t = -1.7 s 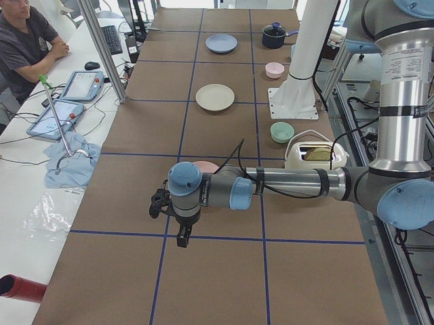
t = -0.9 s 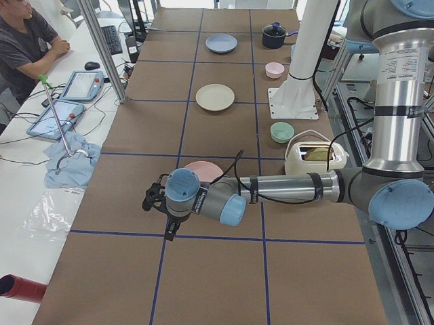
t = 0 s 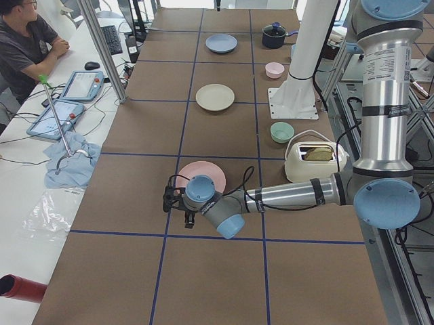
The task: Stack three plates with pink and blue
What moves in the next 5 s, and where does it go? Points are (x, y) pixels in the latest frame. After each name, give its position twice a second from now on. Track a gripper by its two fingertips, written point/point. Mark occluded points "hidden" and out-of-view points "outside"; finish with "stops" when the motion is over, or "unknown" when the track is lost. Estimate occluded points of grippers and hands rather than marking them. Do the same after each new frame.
pink plate: (201, 179) (201, 180) (201, 182) (201, 179) (202, 171) (204, 163) (198, 147) (189, 124) (195, 108) (202, 97) (209, 95)
robot's left gripper: (187, 221)/(189, 199) (192, 215)/(193, 195) (194, 212)/(195, 195) (198, 208)/(199, 197) (199, 201)/(200, 199) (204, 189)/(204, 188) (191, 166)/(191, 165) (187, 142)/(187, 141) (197, 126)/(197, 125) (208, 110)/(208, 109) (215, 105)/(215, 105)
robot's right gripper: (218, 12)/(218, 6) (219, 14)/(218, 9) (218, 16)/(218, 11) (216, 20)/(217, 14) (216, 21)/(217, 15) (216, 23)/(217, 17) (215, 28)/(215, 23) (215, 36)/(216, 31) (218, 38)/(218, 33) stops

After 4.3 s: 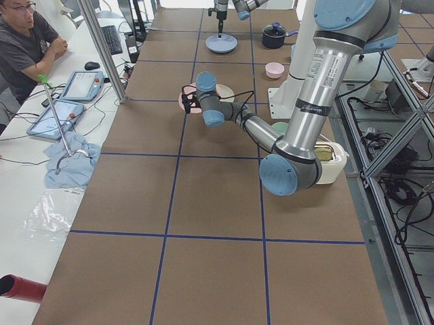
pink plate: (199, 98) (206, 96) (214, 93) (215, 94) (215, 95) (215, 96) (215, 96) (215, 96) hidden hidden hidden
blue plate: (221, 43) (220, 43) (220, 42) (218, 39) (217, 34) (215, 38) (212, 53) (211, 68) (215, 78) (218, 87) (218, 91)
robot's left gripper: (204, 114)/(204, 113) (211, 107)/(211, 106) (220, 104)/(219, 104) (221, 104)/(220, 103) (221, 107)/(218, 99) (218, 106)/(214, 92) (210, 119)/(210, 103) (198, 138)/(201, 122) (191, 145)/(197, 130) stops
robot's right gripper: (219, 38)/(219, 34) (218, 36)/(218, 36) (218, 35)/(218, 35) (217, 30)/(217, 29) (216, 26)/(216, 26) (213, 25)/(213, 25) (213, 39)/(213, 39) (213, 61)/(213, 60) (220, 75)/(220, 75) (220, 78)/(220, 78) (218, 78)/(218, 78)

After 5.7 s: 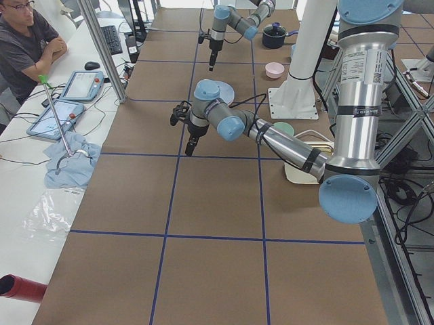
robot's left gripper: (189, 155)/(196, 140) (173, 187)/(185, 170) (165, 214)/(179, 195) (168, 231)/(180, 211) (169, 237)/(181, 216) (182, 233)/(190, 210) (185, 229)/(192, 206) stops
robot's right gripper: (210, 71)/(212, 66) (202, 45)/(202, 38) (207, 21)/(205, 14) (216, 12)/(215, 6) (218, 10)/(219, 4) (219, 9)/(221, 4) (219, 8)/(221, 3) (218, 3)/outside stops

